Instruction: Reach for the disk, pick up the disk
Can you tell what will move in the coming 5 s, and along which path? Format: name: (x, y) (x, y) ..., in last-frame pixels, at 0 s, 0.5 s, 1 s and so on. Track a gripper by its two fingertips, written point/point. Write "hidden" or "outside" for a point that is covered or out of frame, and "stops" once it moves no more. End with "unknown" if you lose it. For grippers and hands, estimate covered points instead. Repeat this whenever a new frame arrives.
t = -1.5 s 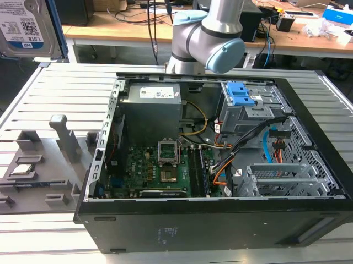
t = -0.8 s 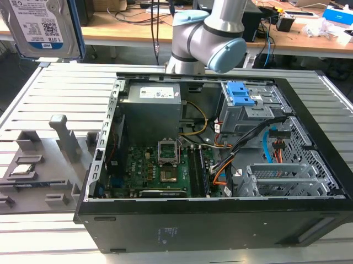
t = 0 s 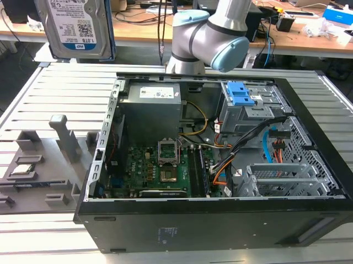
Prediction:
hard disk in blue caddy: (74, 15) (87, 15) (99, 15) (110, 16) (121, 16) (132, 16) (143, 16) (154, 16) (164, 16) (179, 16) (190, 17)

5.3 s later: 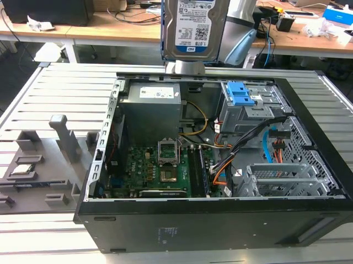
hard disk in blue caddy: (196, 17) (214, 17) (229, 18) (239, 18) (242, 20) (244, 21) (247, 26) (249, 29) (252, 33) (256, 37) (259, 40)
black two-finger gripper: outside outside outside outside outside (236, 5)/(233, 0) (239, 9)/(236, 1) (242, 12)/(238, 4) (245, 17)/(241, 8) (248, 21)/(244, 12) (250, 24)/(246, 15)

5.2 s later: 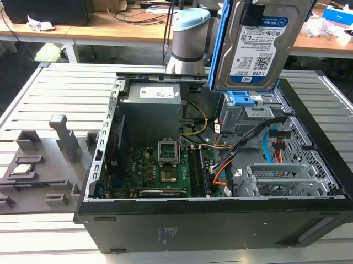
hard disk in blue caddy: (259, 41) (263, 47) (268, 52) (272, 57) (275, 61) (280, 66) (284, 72) (289, 78) (293, 84) (292, 82) (294, 81)
black two-finger gripper: (251, 25)/(247, 16) (255, 31)/(251, 22) (259, 38)/(255, 28) (263, 44)/(258, 33) (267, 49)/(262, 39) (272, 56)/(266, 45) (276, 62)/(271, 51) (281, 69)/(275, 58) (286, 76)/(280, 64) (285, 75)/(279, 63) (288, 76)/(281, 64)

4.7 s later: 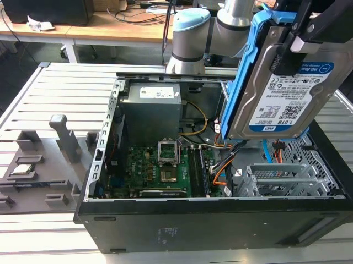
hard disk in blue caddy: (291, 80) (297, 82) (305, 86) (316, 91) (314, 95) (313, 100) (311, 104) (309, 106) (308, 109) (306, 111) (304, 114)
black two-finger gripper: (283, 74)/(277, 62) (290, 77)/(284, 65) (302, 81)/(295, 69) (316, 87)/(308, 75) (314, 92)/(307, 80) (313, 98)/(305, 86) (311, 102)/(303, 90) (309, 105)/(301, 93) (307, 108)/(299, 96) (305, 111)/(298, 99) (304, 114)/(297, 101)

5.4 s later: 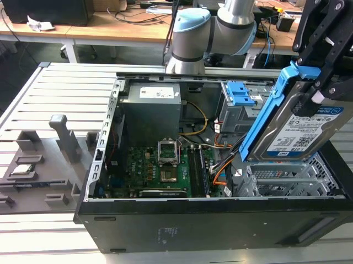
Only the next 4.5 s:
hard disk in blue caddy: (303, 116) (301, 119) (300, 120) (299, 122) (297, 125) (295, 127) (294, 129) (296, 131) (304, 131) (312, 130)
black two-finger gripper: (303, 116)/(296, 103) (301, 119)/(294, 107) (299, 122)/(292, 110) (298, 124)/(291, 112) (297, 126)/(290, 114) (296, 129)/(289, 117) (295, 131)/(287, 119) (297, 133)/(289, 121) (306, 133)/(299, 121) (315, 133)/(307, 120)

